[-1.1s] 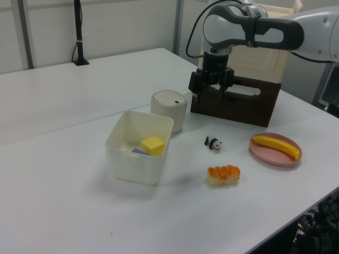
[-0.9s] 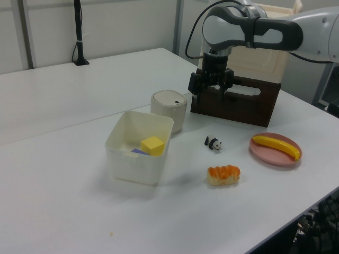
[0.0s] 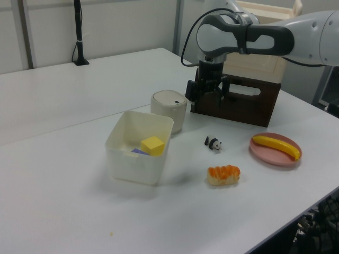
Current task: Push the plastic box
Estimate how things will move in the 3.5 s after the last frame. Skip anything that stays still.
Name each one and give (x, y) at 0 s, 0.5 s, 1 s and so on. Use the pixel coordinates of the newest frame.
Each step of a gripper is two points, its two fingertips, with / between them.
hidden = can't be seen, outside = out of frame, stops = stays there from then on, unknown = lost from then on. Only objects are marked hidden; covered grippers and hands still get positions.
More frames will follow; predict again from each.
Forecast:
translucent white plastic box: (139, 148) (139, 148) (139, 148) (139, 148) (139, 148) (137, 148) (129, 147) (126, 147)
gripper: (217, 106)/(195, 110) (218, 106)/(196, 110) (217, 107)/(195, 111) (210, 108)/(198, 117) (193, 126)/(188, 137) (176, 133)/(172, 147) (161, 129)/(160, 146) (172, 118)/(169, 132)

